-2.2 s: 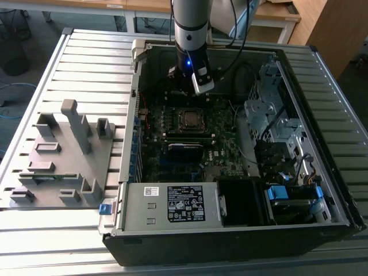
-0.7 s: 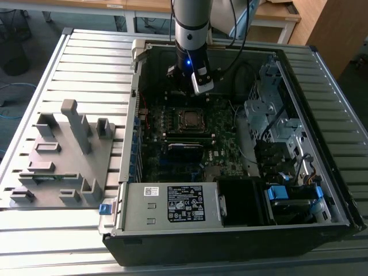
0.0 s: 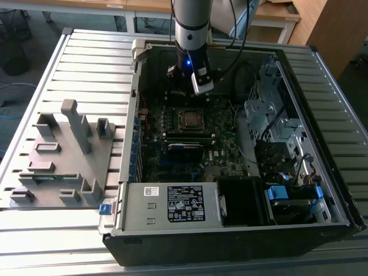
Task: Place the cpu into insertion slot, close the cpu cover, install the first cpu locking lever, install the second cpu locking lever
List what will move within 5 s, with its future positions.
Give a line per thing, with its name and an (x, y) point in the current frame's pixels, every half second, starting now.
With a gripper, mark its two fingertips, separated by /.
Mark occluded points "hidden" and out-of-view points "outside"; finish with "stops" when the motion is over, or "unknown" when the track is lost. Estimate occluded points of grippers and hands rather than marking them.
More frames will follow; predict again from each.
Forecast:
black robot gripper: (181, 102)/(193, 107) (181, 102)/(193, 107) (181, 103)/(193, 107) (181, 103)/(193, 107) (182, 104)/(192, 108) (183, 105)/(192, 108) (184, 105)/(191, 108) (184, 106)/(191, 108) (185, 107)/(191, 109) stops

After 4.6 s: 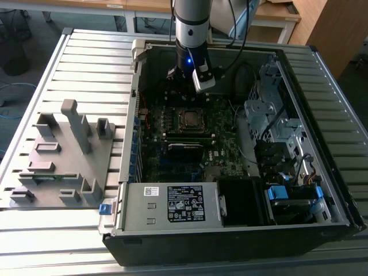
black robot gripper: (186, 108)/(190, 109) (186, 109)/(190, 110) (187, 110)/(190, 111) (188, 111)/(191, 112) (189, 112)/(192, 113) (191, 113)/(194, 114) (193, 114)/(195, 115) stops

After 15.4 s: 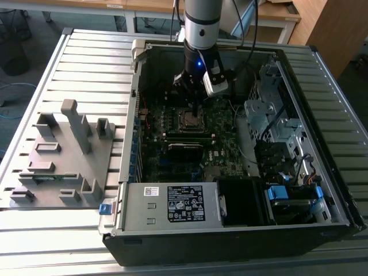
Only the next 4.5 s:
black robot gripper: (194, 117)/(197, 117) (194, 119)/(197, 119) (194, 121)/(197, 121) (194, 122)/(197, 122) (194, 122)/(197, 123) (194, 122)/(197, 123) (193, 123)/(196, 123) (191, 124)/(194, 125) (190, 125)/(193, 126) (189, 126)/(191, 126)

